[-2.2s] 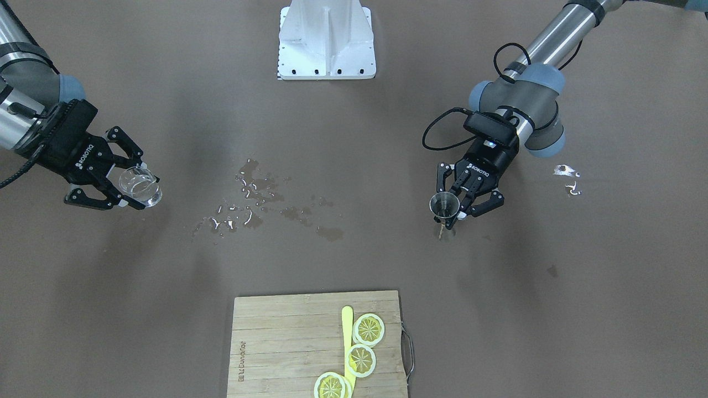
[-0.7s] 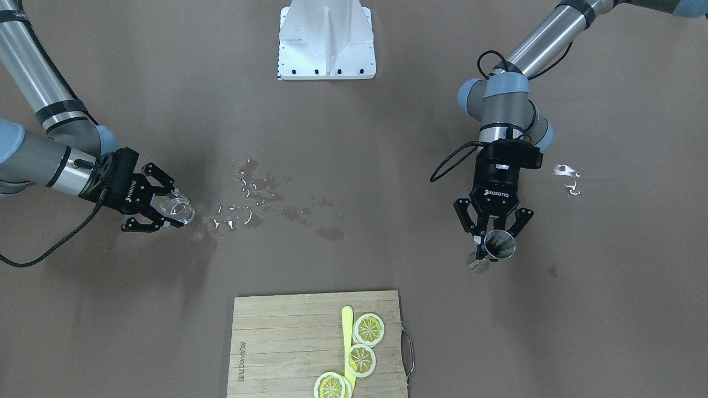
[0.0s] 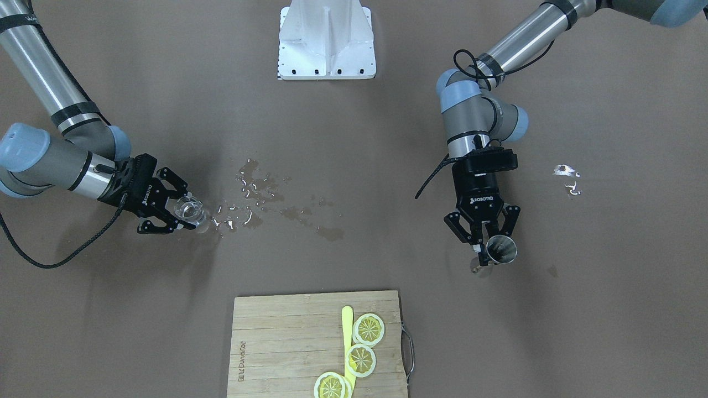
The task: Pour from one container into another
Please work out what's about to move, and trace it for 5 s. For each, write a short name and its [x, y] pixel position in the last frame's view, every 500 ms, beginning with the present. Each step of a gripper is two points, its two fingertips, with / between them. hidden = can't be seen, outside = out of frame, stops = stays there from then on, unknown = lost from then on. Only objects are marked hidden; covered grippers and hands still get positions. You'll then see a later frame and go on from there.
steel jigger: [496, 253] [483, 253] [471, 253] [467, 251] [464, 249] stops
robot's left gripper: [498, 266]/[488, 267] [502, 267]/[492, 270] [476, 264]/[466, 267] [473, 263]/[465, 267] [471, 259]/[463, 263] [464, 256]/[456, 259] [463, 255]/[455, 259] [466, 253]/[450, 260] [471, 245]/[439, 257] [462, 228]/[424, 240] [468, 197]/[428, 206]
robot's right gripper: [199, 207]/[194, 227] [203, 210]/[197, 229] [203, 212]/[197, 231] [203, 212]/[197, 232] [204, 210]/[197, 232] [205, 208]/[197, 232] [204, 201]/[192, 237] [203, 201]/[191, 238] [197, 205]/[184, 243] [197, 203]/[182, 242] [192, 204]/[177, 244]

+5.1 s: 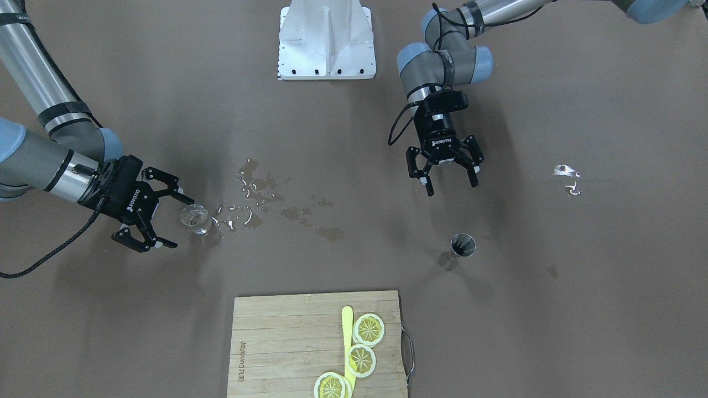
robot's left gripper: [474, 188]/[434, 197] [502, 157]/[455, 165] [521, 176]/[471, 172] [559, 194]/[513, 179] [617, 185]/[576, 171] [678, 172]/[635, 164] outside/[703, 137] outside outside stops
robot's right gripper: [191, 205]/[175, 245] [176, 220]/[153, 261] [137, 245]/[102, 284] [81, 265]/[33, 296] [13, 264]/outside outside outside outside stops

